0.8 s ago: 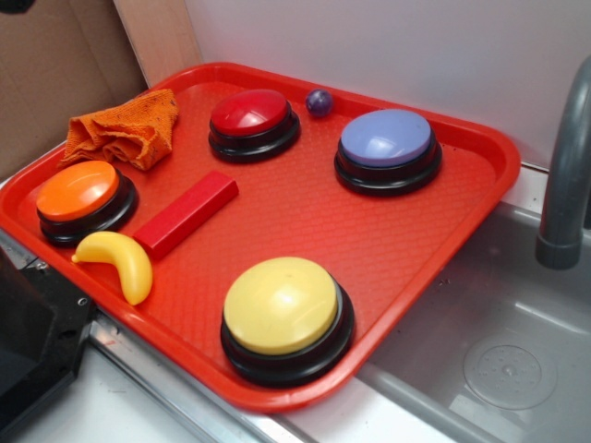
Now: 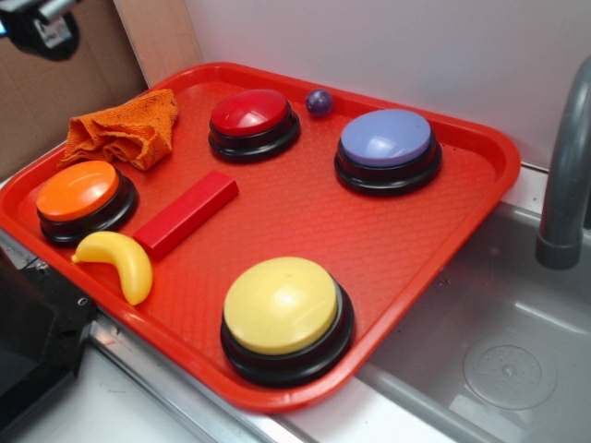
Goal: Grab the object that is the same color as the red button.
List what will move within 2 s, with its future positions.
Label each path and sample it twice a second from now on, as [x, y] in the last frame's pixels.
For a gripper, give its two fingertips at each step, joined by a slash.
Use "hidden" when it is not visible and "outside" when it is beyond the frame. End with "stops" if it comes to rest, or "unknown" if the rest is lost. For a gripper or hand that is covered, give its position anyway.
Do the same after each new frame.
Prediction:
robot's right gripper: [16, 36]/[66, 51] [91, 107]/[147, 120] [158, 163]/[211, 177] [185, 199]/[237, 215] [188, 202]/[227, 211]

